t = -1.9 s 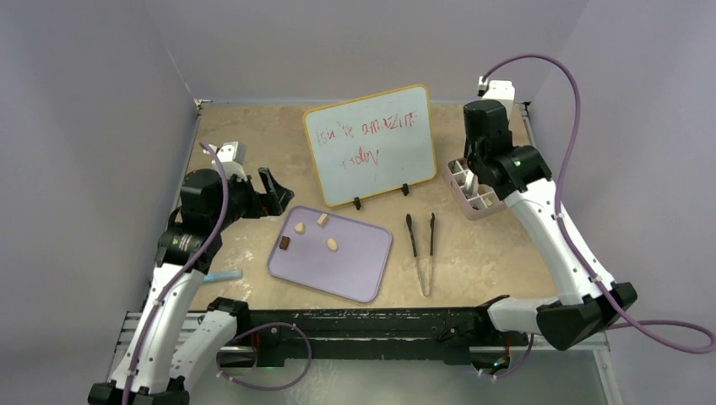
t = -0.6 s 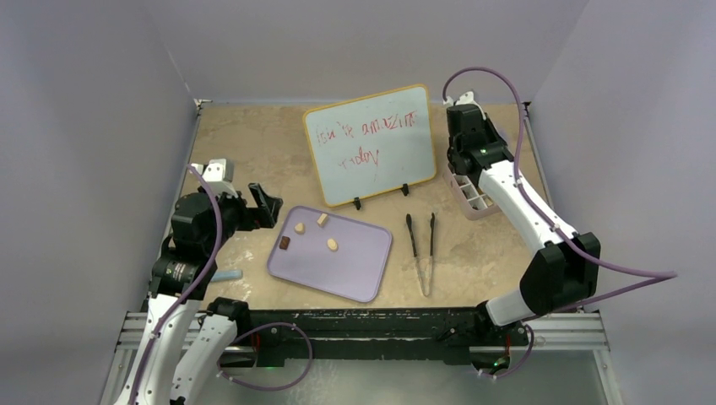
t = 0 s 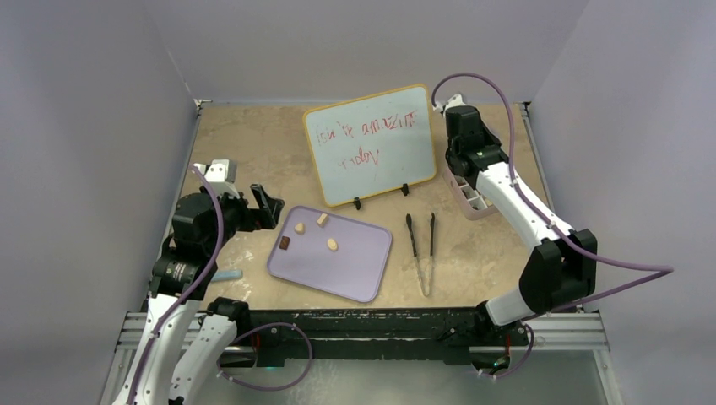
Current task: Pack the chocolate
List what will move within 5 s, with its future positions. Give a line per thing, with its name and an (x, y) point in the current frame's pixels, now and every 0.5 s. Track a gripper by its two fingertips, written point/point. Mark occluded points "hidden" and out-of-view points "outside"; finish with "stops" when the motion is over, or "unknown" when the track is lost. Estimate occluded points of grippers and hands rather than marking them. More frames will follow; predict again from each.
pink tin lid with rabbit picture: (481, 149) (481, 158) (482, 164) (484, 170) (483, 174) (482, 178) (480, 181) (477, 186) (476, 189) (474, 194) (472, 199)
pink tin box with dividers: (479, 186) (479, 186) (479, 186) (480, 186) (479, 187) (477, 189) (476, 191) (473, 196) (471, 199) (468, 201) (464, 202)
robot's right gripper: (495, 141)/(497, 139) (497, 143)/(499, 141) (497, 146)/(498, 145) (493, 155)/(495, 154) (488, 158)/(490, 156) (480, 157)/(481, 156) (470, 160)/(472, 158) (462, 170)/(464, 168) (454, 192)/(457, 189) (445, 204)/(450, 199) (434, 208)/(444, 199)

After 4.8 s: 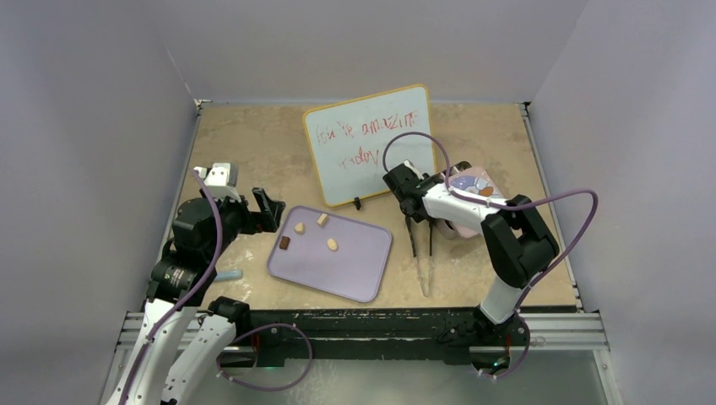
robot's left gripper: (248, 201)/(283, 203) (248, 201)/(282, 203) (253, 202)/(286, 204) (270, 203)/(299, 206) (267, 208)/(296, 213) (270, 209)/(299, 216) (272, 209)/(299, 216) (271, 209)/(299, 216) (271, 209)/(298, 216) (270, 209)/(297, 215) (259, 207)/(292, 210)
robot's right gripper: (439, 207)/(447, 200) (430, 203)/(440, 195) (443, 185)/(466, 182) (495, 169)/(517, 193) (520, 194)/(524, 223) (515, 209)/(511, 235) (511, 206)/(507, 230) (506, 204)/(504, 222) (502, 203)/(500, 221) (500, 201)/(498, 216) (509, 198)/(508, 224)

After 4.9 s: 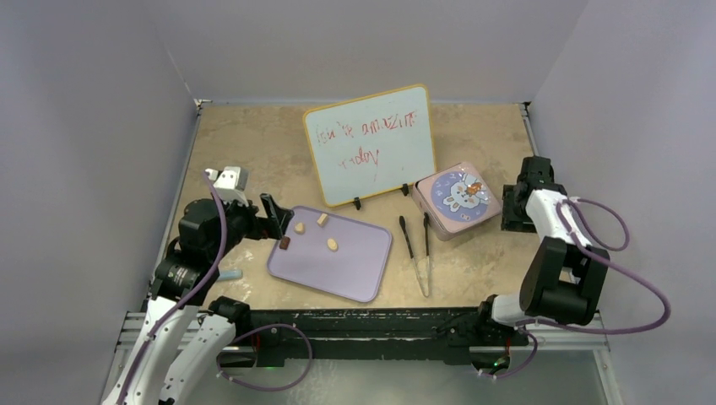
robot's left gripper: (259, 208)/(292, 211) (276, 183)/(304, 184) (327, 167)/(351, 168) (370, 164)/(391, 167) (397, 174)/(417, 179) (405, 183)/(426, 189) (411, 180)/(431, 186) (412, 181)/(431, 187) (415, 184)/(432, 189) (416, 182)/(432, 188) (422, 182)/(438, 187)
robot's right gripper: (506, 201)/(504, 225) (499, 184)/(515, 205) (506, 190)/(518, 201) (504, 200)/(511, 208) (500, 204)/(504, 208) stops

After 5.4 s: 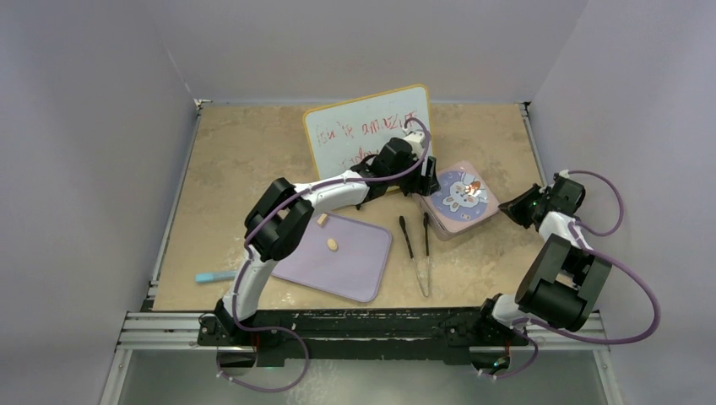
robot's right gripper: (501, 207)/(501, 208) (503, 209)/(503, 209) (504, 209)/(504, 210) (504, 209)/(504, 210) (504, 209)/(505, 210) (503, 212)/(503, 212) (499, 210)/(499, 210) (497, 209)/(497, 209) (497, 208)/(498, 209) (499, 205)/(505, 212) (503, 184)/(511, 191)

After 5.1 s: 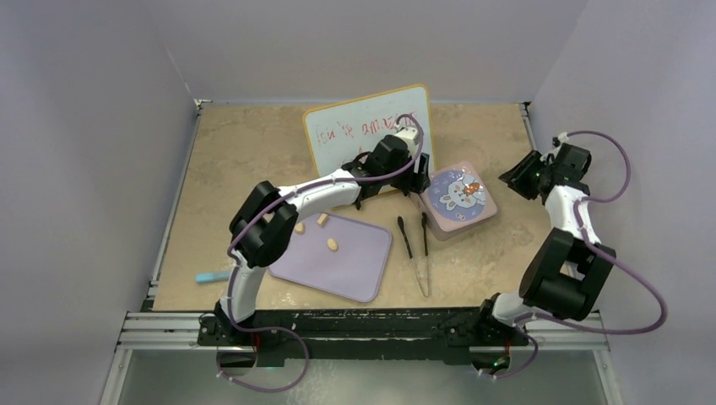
robot's right gripper: (501, 177)/(508, 184) (484, 171)/(490, 176) (477, 167)/(483, 171) (469, 167)/(474, 169) (480, 159)/(490, 166) (498, 184)/(510, 198) (508, 202)/(514, 211) (504, 215)/(508, 221) (502, 216)/(505, 222) (492, 215)/(495, 221) (490, 215)/(493, 221)

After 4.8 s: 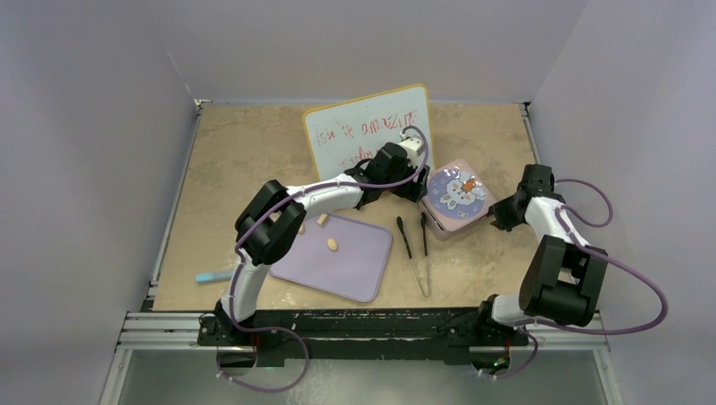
robot's right gripper: (489, 216)/(492, 221) (501, 206)/(505, 213) (504, 199)/(510, 210) (499, 202)/(503, 210) (498, 204)/(501, 209) (496, 203)/(500, 211) (494, 182)/(502, 190) (482, 172)/(496, 183) (478, 181)/(489, 190) (475, 179)/(484, 185) (474, 178)/(481, 183)

